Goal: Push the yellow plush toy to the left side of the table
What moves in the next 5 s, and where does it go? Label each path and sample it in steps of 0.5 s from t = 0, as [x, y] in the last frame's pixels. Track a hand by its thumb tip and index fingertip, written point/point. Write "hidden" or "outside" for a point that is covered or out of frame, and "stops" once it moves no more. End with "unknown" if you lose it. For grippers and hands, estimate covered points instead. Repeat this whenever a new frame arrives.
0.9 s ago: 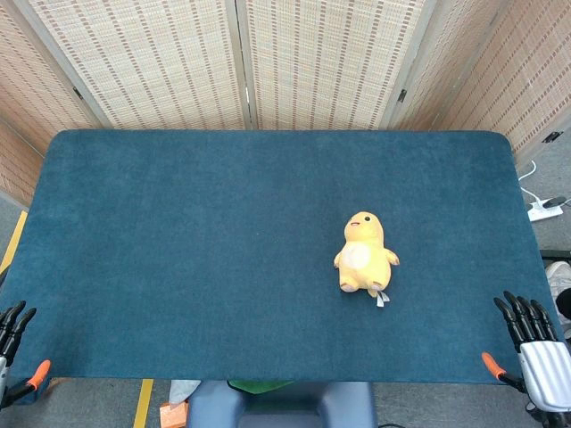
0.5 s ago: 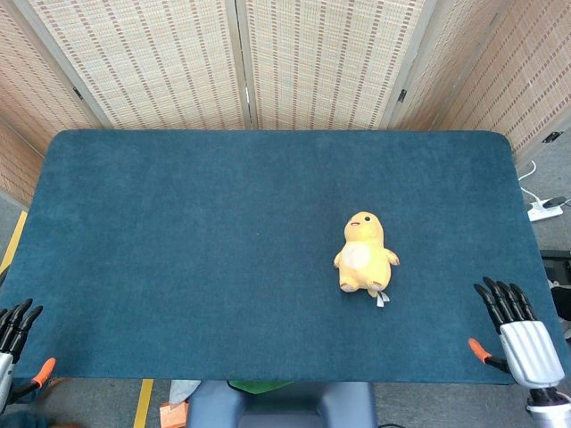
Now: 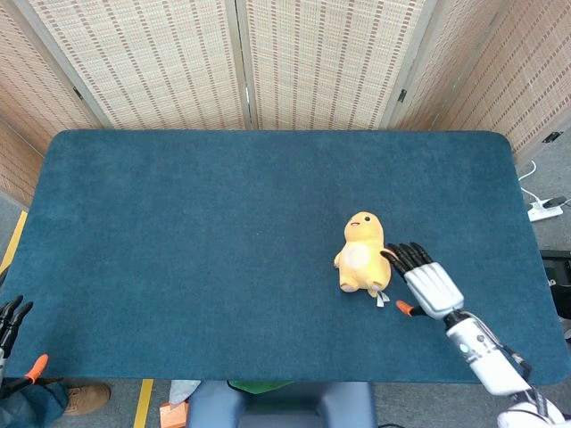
yellow plush toy: [365, 256] [363, 256] [291, 290] [246, 310] [247, 309] [247, 309] [247, 309] [247, 309] [249, 307] [231, 305] [167, 299]
left robot hand: [46, 355]/[32, 303] [43, 355]/[29, 302] [37, 353]/[20, 301] [34, 354]/[16, 302] [35, 358]/[18, 305] [90, 352]/[88, 300] [169, 354]/[187, 304] [225, 353]/[258, 311] [244, 346]/[279, 309] [236, 338]/[262, 306] [179, 332]/[198, 302]
right robot hand: [398, 302]/[382, 252] [377, 287]/[356, 246] [313, 314]/[284, 285] [274, 332]/[237, 304] [289, 338]/[247, 300] [424, 339]/[415, 288] [491, 353]/[508, 300] [505, 359]/[526, 305] [505, 364]/[523, 308] [502, 368]/[515, 311] [491, 372]/[502, 314]

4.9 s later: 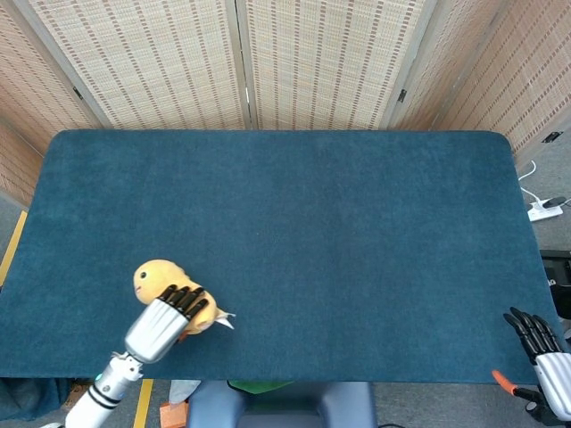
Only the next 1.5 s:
yellow plush toy: [175, 298] [133, 305] [132, 312] [149, 309]
left robot hand: [187, 332]/[208, 302] [146, 331]/[160, 299] [145, 339]/[157, 290] [127, 350]/[131, 292]
right robot hand: [493, 372]/[504, 315] [481, 370]/[491, 313] stops

